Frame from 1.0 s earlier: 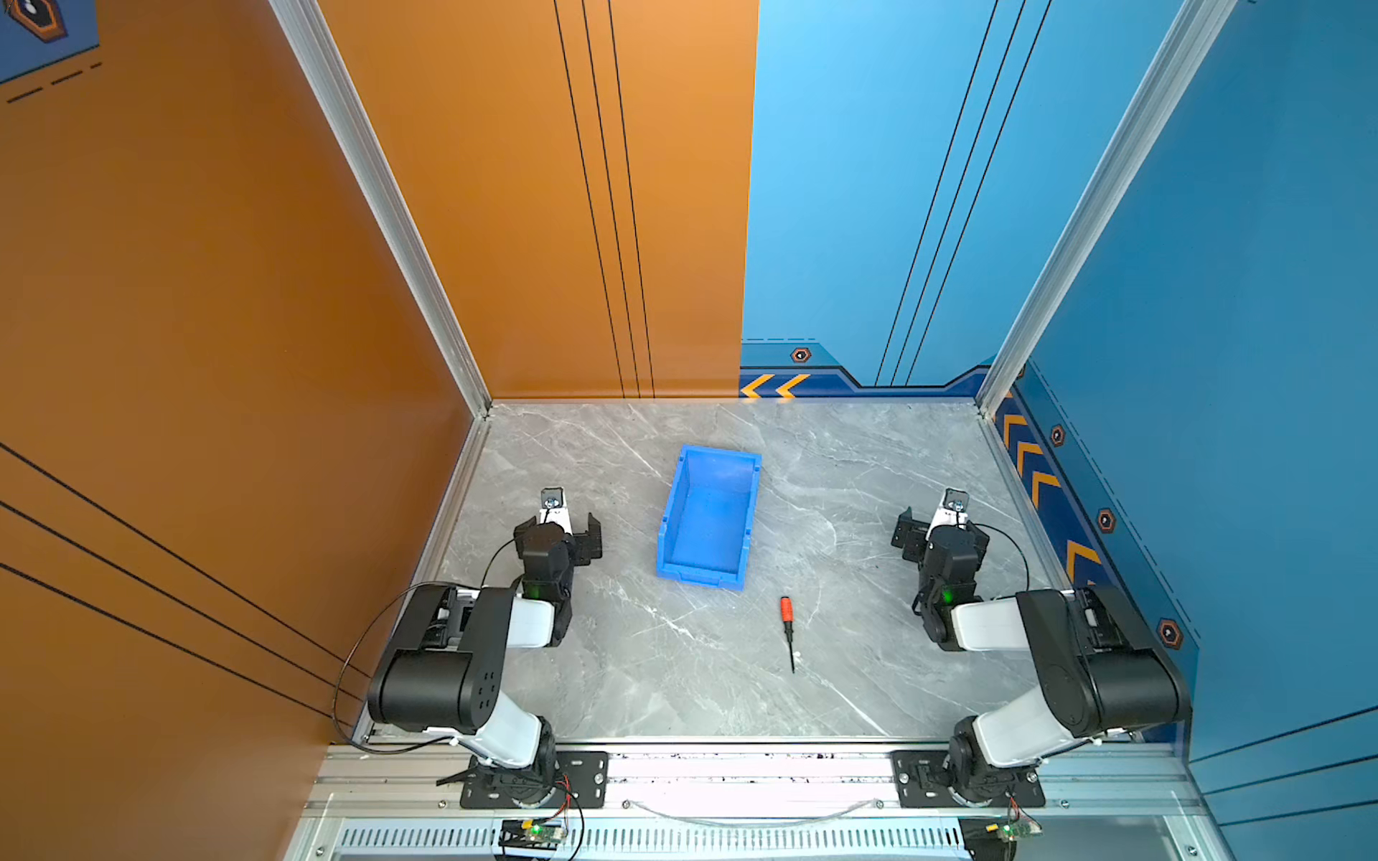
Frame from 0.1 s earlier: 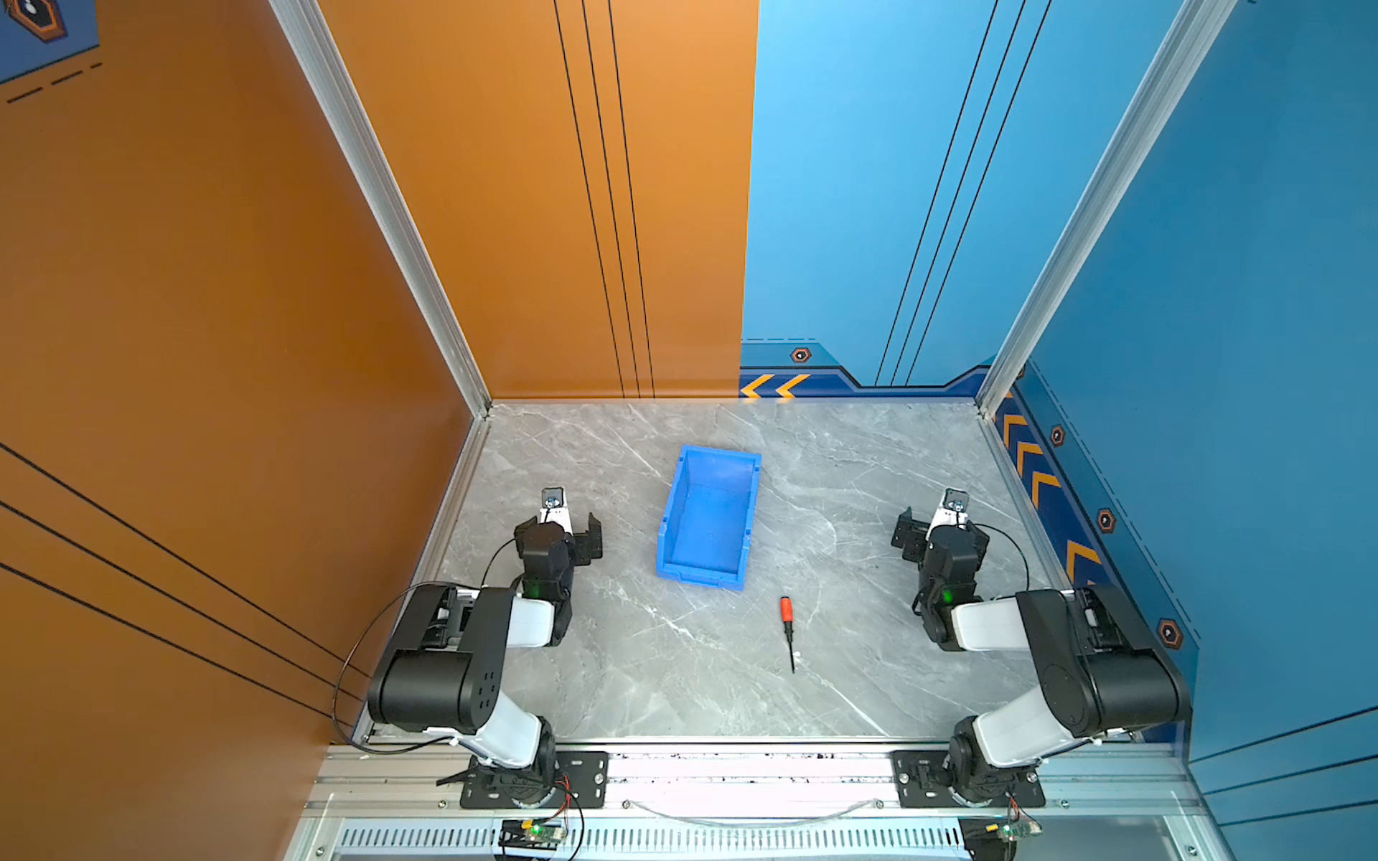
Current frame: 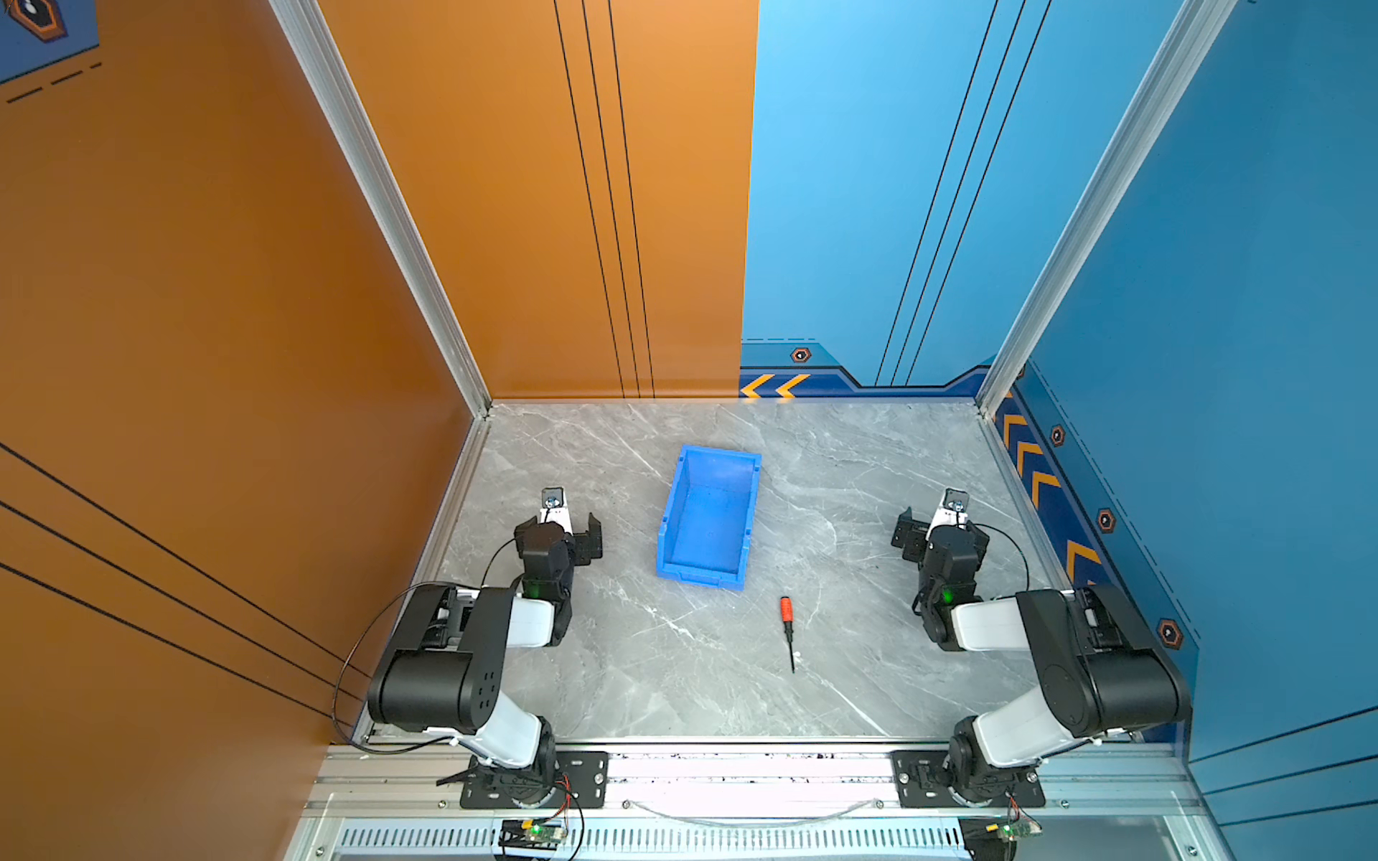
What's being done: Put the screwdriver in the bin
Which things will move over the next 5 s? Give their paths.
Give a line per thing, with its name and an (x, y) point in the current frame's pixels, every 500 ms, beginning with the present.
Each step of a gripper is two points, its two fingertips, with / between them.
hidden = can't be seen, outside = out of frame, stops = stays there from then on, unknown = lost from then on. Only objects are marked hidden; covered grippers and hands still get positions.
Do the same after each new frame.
red-handled screwdriver: (788, 631) (788, 631) (788, 631) (788, 631) (788, 631) (788, 631) (789, 631) (794, 626) (805, 616) (784, 545) (716, 514)
left gripper: (592, 512)/(532, 517) (589, 506)/(529, 510) (591, 498)/(550, 513) (610, 496)/(607, 533) (655, 521)/(650, 560) (653, 540)/(648, 578) (649, 537)/(645, 577) (646, 537)/(643, 577) (646, 538)/(642, 579) (650, 536)/(644, 577) (672, 538)/(656, 577)
right gripper: (906, 508)/(965, 519) (905, 508)/(963, 519) (902, 497)/(952, 513) (882, 492)/(910, 507) (812, 566)/(820, 536) (777, 604)/(784, 580) (779, 616)/(791, 604) (785, 616)/(796, 607) (793, 610)/(805, 602) (775, 540)/(788, 532) (707, 506)/(722, 501)

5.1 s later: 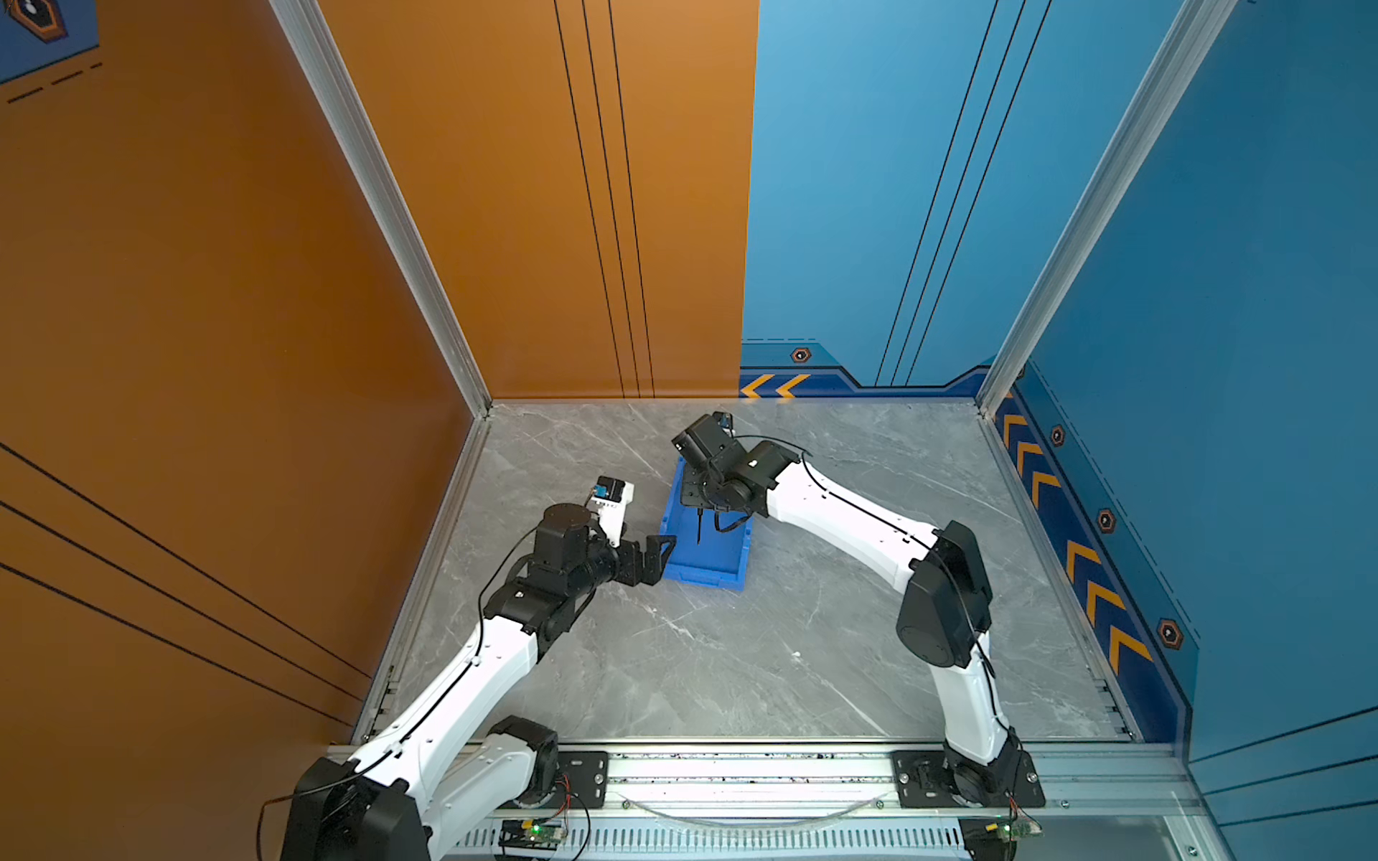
left gripper: (676, 538)/(659, 577) (671, 537)/(657, 577) (666, 536)/(655, 577) (661, 533)/(651, 574) (656, 528)/(647, 571) (634, 533)/(618, 565) (609, 540)/(582, 558) (589, 543)/(535, 552) (589, 548)/(517, 555) (601, 544)/(534, 544) (603, 528)/(541, 528)
right gripper: (693, 499)/(708, 495) (695, 506)/(710, 503) (697, 513)/(712, 511) (689, 507)/(708, 504) (678, 497)/(703, 493) (751, 516)/(770, 499) (844, 543)/(855, 510) (897, 558)/(914, 525) (910, 562)/(949, 552) (910, 559)/(968, 569) (903, 543)/(960, 553)

